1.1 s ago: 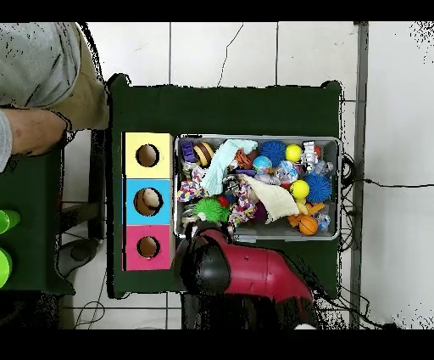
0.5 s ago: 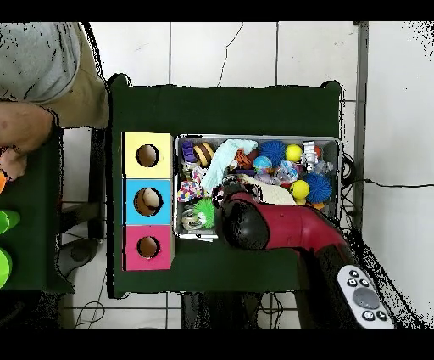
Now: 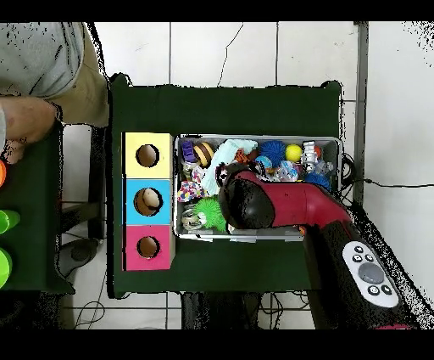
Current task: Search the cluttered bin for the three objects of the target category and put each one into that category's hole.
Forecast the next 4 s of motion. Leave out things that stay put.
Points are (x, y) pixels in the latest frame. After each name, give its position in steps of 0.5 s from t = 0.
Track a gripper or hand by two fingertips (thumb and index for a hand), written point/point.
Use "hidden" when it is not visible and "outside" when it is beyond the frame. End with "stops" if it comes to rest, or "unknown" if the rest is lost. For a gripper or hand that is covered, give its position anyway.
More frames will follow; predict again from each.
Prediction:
human hand: (2, 150)/(8, 161) (7, 151)/(14, 162) (17, 145)/(20, 158) (20, 133)/(14, 155) (18, 133)/(11, 154) (19, 134)/(11, 154) (19, 134)/(11, 154) (19, 132)/(18, 151) (21, 120)/(52, 137)
gripper: (227, 166)/(241, 163) (218, 140)/(231, 137) (222, 121)/(235, 119) (217, 127)/(230, 124) (173, 139)/(186, 135) (167, 148)/(180, 143) (180, 158)/(193, 153) (188, 175)/(201, 170) (187, 192)/(199, 188)

